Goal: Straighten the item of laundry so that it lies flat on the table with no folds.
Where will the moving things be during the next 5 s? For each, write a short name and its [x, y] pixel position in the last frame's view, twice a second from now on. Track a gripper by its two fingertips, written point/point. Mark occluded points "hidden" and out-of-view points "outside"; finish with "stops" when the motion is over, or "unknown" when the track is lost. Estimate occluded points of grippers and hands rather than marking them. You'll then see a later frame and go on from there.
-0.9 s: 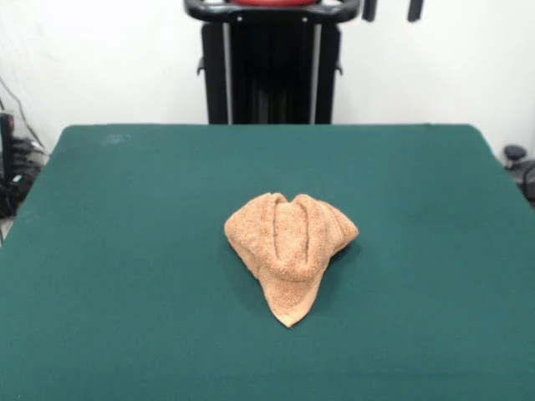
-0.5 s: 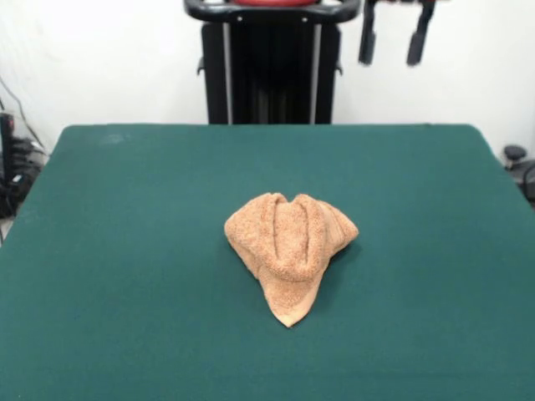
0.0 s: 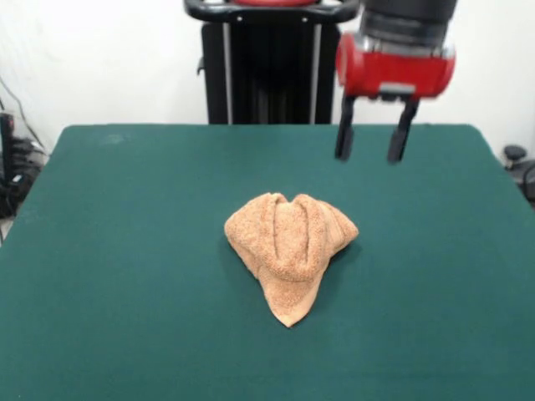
gripper: [394, 161]/[356, 159] [367, 247]/[325, 244] [328, 327]/[281, 324] [326, 359]/[277, 356] [343, 316]/[293, 312] [332, 287]/[278, 281] [327, 308]/[270, 301] [323, 325]/[268, 319] [315, 325]/[263, 318] [310, 310]/[264, 305] [304, 301]/[263, 297]

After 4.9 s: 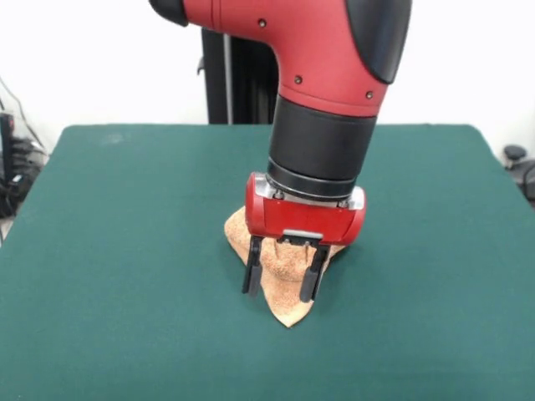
orange towel: [290, 246] [290, 246] [290, 246] [290, 246] [291, 247] [291, 247] [292, 243] [296, 235] [301, 229] stops
gripper: [305, 303]/[264, 298] [303, 291]/[265, 286] [304, 281]/[268, 277] [306, 298]/[271, 294] [310, 305]/[277, 302] [310, 308]/[277, 305] [311, 303]/[278, 299] [336, 282]/[304, 279] [367, 256]/[336, 254] [438, 230]/[406, 229] [512, 204]/[479, 203]

